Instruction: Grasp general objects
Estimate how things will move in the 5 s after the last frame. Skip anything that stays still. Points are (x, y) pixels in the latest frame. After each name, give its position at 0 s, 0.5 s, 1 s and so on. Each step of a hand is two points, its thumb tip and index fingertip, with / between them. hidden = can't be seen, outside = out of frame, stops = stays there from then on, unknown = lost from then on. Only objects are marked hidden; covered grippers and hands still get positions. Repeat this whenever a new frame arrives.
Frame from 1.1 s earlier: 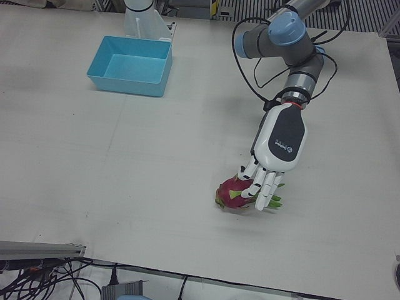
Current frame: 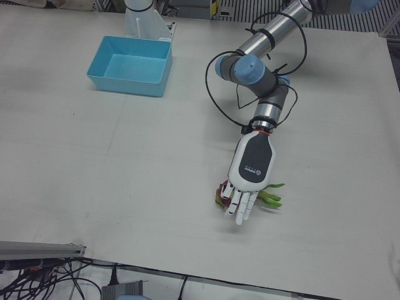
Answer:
pink dragon fruit with green leaves: (243, 193) (243, 193) (243, 193) (244, 193) (245, 194) (246, 194) (247, 193) (248, 192) (248, 191) (223, 173) (196, 153)
white five-fingered robot hand: (256, 182)/(246, 219) (254, 182)/(244, 220) (253, 182)/(243, 221) (252, 183)/(242, 222) (251, 185)/(240, 224) (250, 186)/(239, 224) (250, 187)/(239, 222) (249, 188)/(241, 217) (249, 188)/(244, 211) (223, 172)/(214, 193) (195, 154)/(181, 172)

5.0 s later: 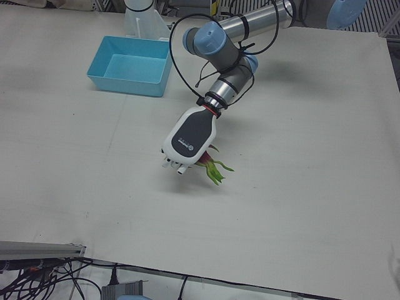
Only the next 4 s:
pink dragon fruit with green leaves: (196, 153) (142, 103) (116, 70) (111, 50) (107, 33) (107, 29) (115, 43) (126, 51) (136, 59)
white five-fingered robot hand: (195, 154)/(181, 172) (136, 101)/(119, 113) (109, 67)/(91, 74) (106, 48)/(89, 51) (104, 31)/(83, 28) (99, 29)/(61, 10) (98, 30)/(59, 9) (111, 65)/(75, 53) (125, 100)/(90, 97)

